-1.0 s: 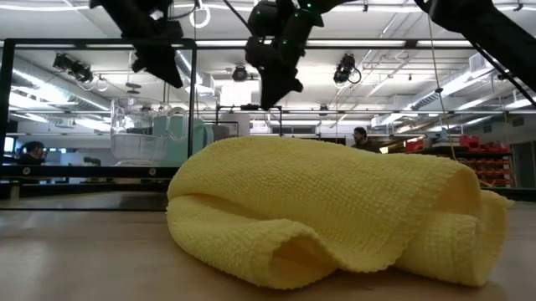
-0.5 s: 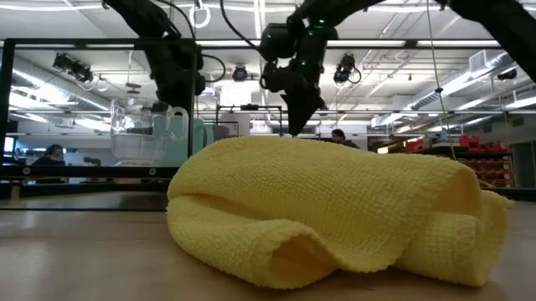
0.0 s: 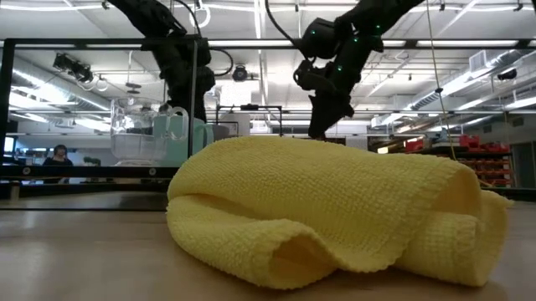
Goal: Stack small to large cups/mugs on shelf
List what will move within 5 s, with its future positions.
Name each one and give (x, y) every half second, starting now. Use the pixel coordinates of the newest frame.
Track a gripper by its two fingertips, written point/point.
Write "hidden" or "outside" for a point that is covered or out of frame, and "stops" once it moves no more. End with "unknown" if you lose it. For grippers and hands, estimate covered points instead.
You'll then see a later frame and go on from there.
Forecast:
gray cup: (214, 145) (211, 145) (208, 145) (200, 146) hidden hidden hidden hidden hidden hidden hidden
robot's left gripper: (199, 129)/(204, 124) (197, 144)/(202, 142) (196, 145)/(197, 144) (182, 145)/(183, 145) (179, 147)/(181, 146) (177, 147)/(182, 146) (175, 127)/(183, 125) (164, 70)/(170, 65) (126, 26)/(130, 16) outside outside
robot's right gripper: (309, 135)/(312, 137) (304, 140)/(306, 142) (303, 140)/(305, 141) (301, 138)/(303, 140) (300, 138)/(303, 140) (300, 138)/(303, 140) (300, 138)/(303, 140) (295, 62)/(297, 69) outside outside outside

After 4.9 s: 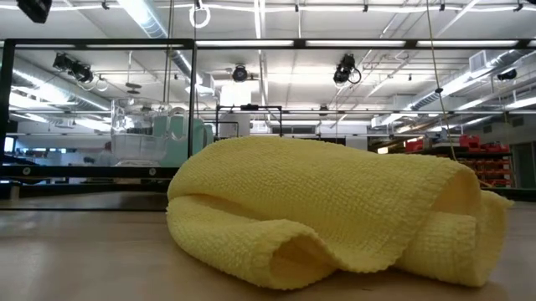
robot's left gripper: outside outside outside outside (132, 10)/outside (144, 45)/(139, 35) (150, 76)/(148, 68) (149, 91)/(148, 85) stops
robot's right gripper: outside outside outside outside outside outside outside (474, 38)/(461, 48) stops

